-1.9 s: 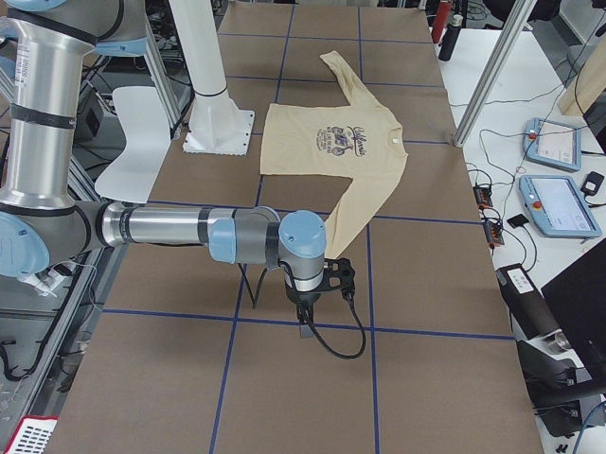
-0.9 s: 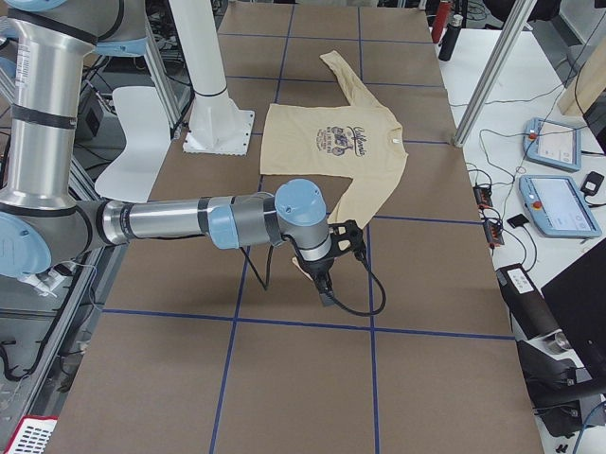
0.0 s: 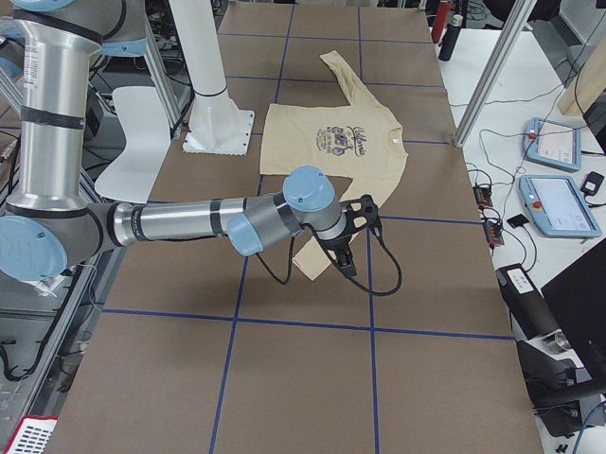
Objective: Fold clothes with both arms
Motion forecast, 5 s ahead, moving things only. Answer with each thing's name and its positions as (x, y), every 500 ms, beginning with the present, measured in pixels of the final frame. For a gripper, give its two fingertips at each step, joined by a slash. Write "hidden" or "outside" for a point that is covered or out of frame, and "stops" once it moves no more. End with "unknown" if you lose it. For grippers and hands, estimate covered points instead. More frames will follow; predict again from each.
pale yellow long-sleeve shirt: (341, 151) (341, 151) (341, 151) (341, 151) (341, 151) (341, 151) (341, 151) (341, 151) (340, 147) (339, 142) (339, 139)
robot's right gripper: (343, 239)/(352, 270) (337, 229)/(340, 257) (320, 233)/(320, 259) (314, 252)/(313, 274) (312, 266)/(312, 285) (315, 266)/(315, 282) (316, 270)/(317, 278) (319, 260)/(319, 261) (341, 209)/(341, 209) (367, 134)/(367, 135) (369, 92)/(369, 93)

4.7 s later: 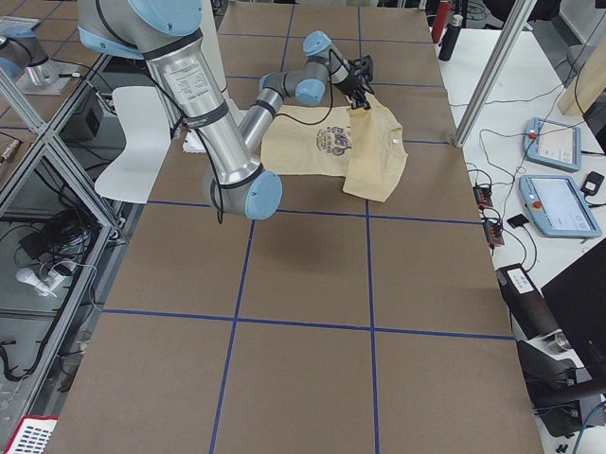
robot's left gripper: outside outside outside outside outside outside/(339, 6) (340, 22)/(332, 31) (335, 37)/(327, 46) (331, 45)/(323, 54) (329, 49)/(322, 56) (326, 52)/(320, 58)
robot's right gripper: (368, 109)/(368, 109) (370, 84)/(370, 85) (368, 70)/(367, 76) (369, 57)/(365, 71) (375, 80)/(373, 95) (370, 121)/(373, 139) (350, 172)/(356, 193) (338, 194)/(344, 218) stops

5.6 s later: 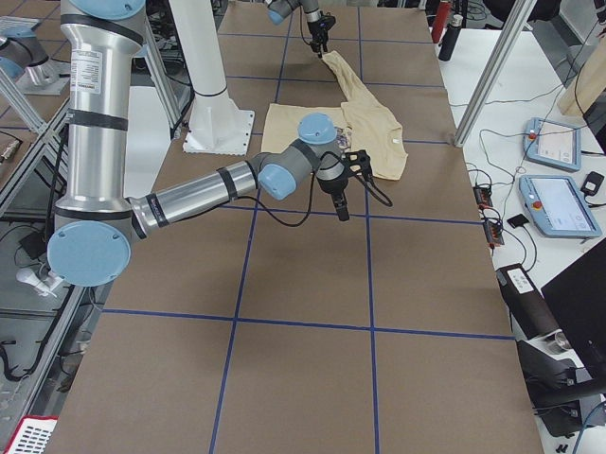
robot's left gripper: (326, 53)/(320, 59) (325, 54)/(321, 59) (324, 56)/(321, 60) (323, 57)/(322, 58) (324, 56)/(324, 56) (337, 55)/(337, 55) (353, 54)/(353, 54) (365, 80)/(365, 80) (366, 130)/(366, 130) (362, 128)/(363, 140) (349, 104)/(345, 116)
robot's right gripper: (339, 195)/(345, 219) (338, 196)/(345, 219) (338, 196)/(344, 220) (338, 195)/(344, 219) (339, 194)/(345, 218) (339, 194)/(346, 217) (340, 193)/(346, 217) (340, 193)/(346, 217) (340, 193)/(346, 217) (343, 188)/(349, 212) (341, 167)/(344, 191)

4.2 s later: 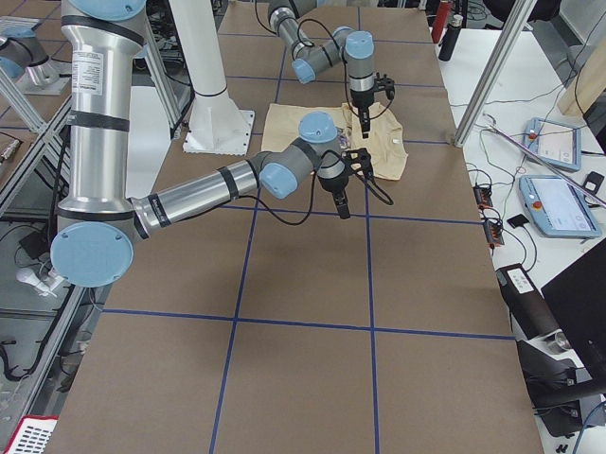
robot's left gripper: (364, 133)/(365, 138) (360, 122)/(359, 135) (340, 90)/(335, 101) (317, 73)/(311, 81) (290, 88)/(287, 96) (277, 99)/(275, 104) (273, 103)/(271, 108) stops
robot's right gripper: (340, 192)/(346, 216) (346, 182)/(351, 206) (333, 157)/(334, 180) (296, 142)/(292, 161) (278, 139)/(273, 158) (277, 140)/(273, 158) (277, 140)/(273, 158) (277, 140)/(273, 158) (277, 144)/(273, 162) (272, 152)/(267, 168) (268, 159)/(264, 169)

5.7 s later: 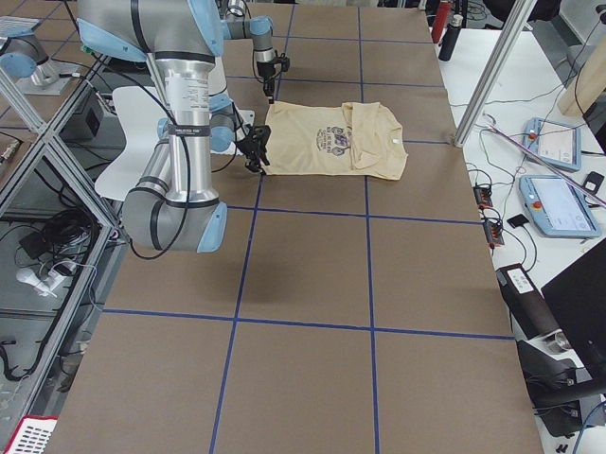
pale yellow long-sleeve shirt: (334, 141) (334, 141) (335, 140) (336, 139) (332, 137) (313, 129) (302, 125) (309, 129) (316, 134) (320, 136) (320, 137)
robot's left gripper: (272, 104)/(272, 104) (272, 104)/(272, 104) (272, 104)/(272, 104) (272, 104)/(272, 104) (268, 92)/(268, 92) (250, 52)/(250, 52) (255, 61)/(254, 61) (296, 81)/(296, 81) (320, 73)/(320, 73) (336, 95)/(336, 95) (341, 97)/(340, 100)
robot's right gripper: (268, 166)/(265, 175) (266, 167)/(263, 176) (265, 168)/(263, 175) (265, 170)/(264, 172) (267, 149)/(267, 149) (240, 116)/(240, 116) (251, 117)/(251, 117) (304, 125)/(304, 125) (332, 132)/(332, 132) (349, 155)/(349, 156) (353, 154)/(351, 164)

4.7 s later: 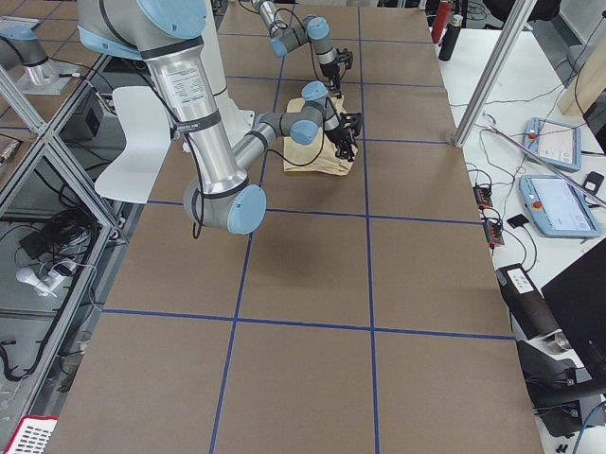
pale yellow long-sleeve shirt: (320, 137) (320, 137) (320, 137) (320, 137) (320, 137) (320, 137) (321, 137) (339, 124) (356, 113) (365, 112) (365, 112)
robot's left gripper: (339, 99)/(339, 99) (341, 90)/(338, 99) (324, 86)/(321, 96) (301, 99)/(298, 107) (297, 103)/(295, 109) (294, 106)/(293, 109) (296, 106)/(296, 106) (334, 92)/(334, 92) (391, 90)/(391, 90) (404, 82)/(402, 88) (397, 69)/(390, 80)
robot's right gripper: (352, 158)/(351, 160) (354, 148)/(351, 164) (350, 148)/(348, 167) (350, 149)/(348, 167) (350, 148)/(348, 167) (350, 148)/(348, 167) (350, 148)/(348, 167) (350, 148)/(348, 167) (349, 147)/(348, 166) (350, 140)/(347, 159) (352, 121)/(347, 137)

